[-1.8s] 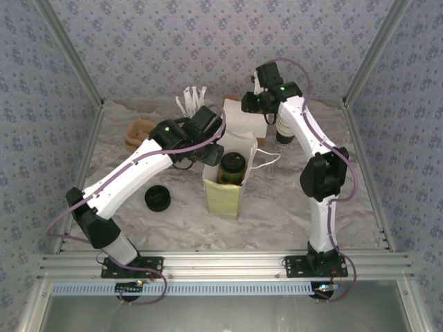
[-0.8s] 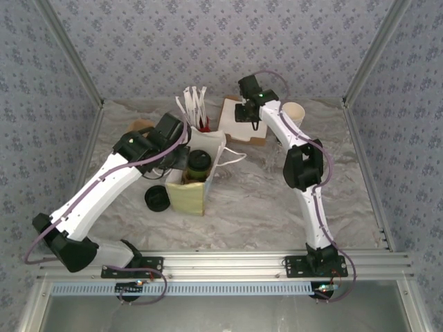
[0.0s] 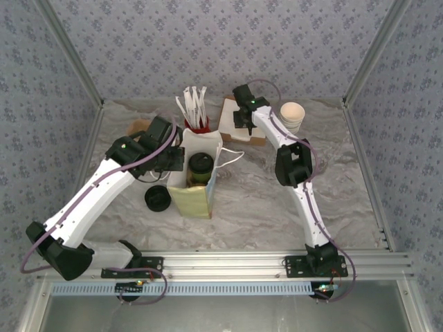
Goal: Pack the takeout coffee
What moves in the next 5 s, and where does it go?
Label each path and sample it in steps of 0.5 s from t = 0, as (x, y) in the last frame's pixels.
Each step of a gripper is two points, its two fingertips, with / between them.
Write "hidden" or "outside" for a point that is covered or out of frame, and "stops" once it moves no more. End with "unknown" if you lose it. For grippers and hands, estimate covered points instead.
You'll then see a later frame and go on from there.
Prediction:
white paper napkin: (244, 119) (244, 119) (243, 120) (242, 119) (240, 97) (237, 71) (245, 69) (235, 85) (207, 91) (198, 108) (213, 137)
robot's left gripper: (177, 159)/(177, 159) (178, 160)/(179, 160) (180, 160)/(181, 160) (181, 161)/(181, 161) (182, 160)/(182, 160) (184, 160)/(184, 160) (177, 146)/(192, 147) (187, 130)/(208, 143) (143, 131)/(167, 143) (133, 133)/(159, 144) (134, 132)/(161, 142)
robot's right gripper: (240, 123)/(249, 123) (240, 125)/(249, 124) (245, 123)/(245, 123) (245, 112)/(245, 112) (246, 81)/(247, 81) (254, 57)/(255, 57) (266, 45)/(267, 45) (244, 49)/(245, 49) (213, 54)/(214, 54) (209, 84)/(209, 84) (214, 108)/(215, 108)

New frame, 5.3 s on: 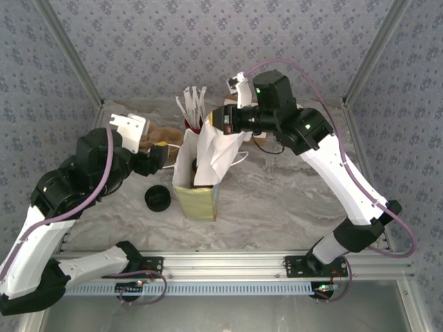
white paper napkin: (217, 151) (212, 157) (213, 158) (212, 158) (213, 158) (211, 158) (203, 159) (202, 163) (203, 165) stops
robot's left gripper: (137, 135)/(163, 143) (137, 136)/(163, 144) (138, 137)/(163, 145) (138, 139)/(163, 146) (138, 140)/(163, 147) (141, 141)/(166, 148) (141, 141)/(166, 148) (140, 143)/(166, 150) (140, 144)/(166, 151) (139, 145)/(166, 152) (132, 136)/(163, 140)
robot's right gripper: (210, 118)/(210, 118) (201, 145)/(202, 144) (197, 159)/(198, 159) (188, 143)/(199, 138) (236, 134)/(253, 133) (228, 138)/(242, 140) (210, 139)/(213, 139) (200, 152)/(203, 152) (199, 161)/(203, 160) (193, 152)/(197, 151) (240, 122)/(249, 120)

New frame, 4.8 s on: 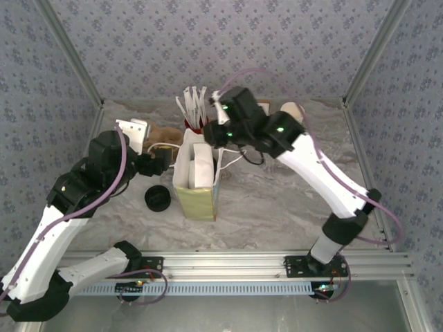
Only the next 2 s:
robot's left gripper: (138, 141)/(166, 148) (119, 135)/(150, 133) (96, 164)/(122, 153) (105, 173)/(130, 165) (116, 168)/(139, 162)
robot's right gripper: (206, 133)/(212, 131) (279, 130)/(297, 131) (304, 161)/(330, 169) (310, 164)/(334, 171) (297, 161)/(320, 164)

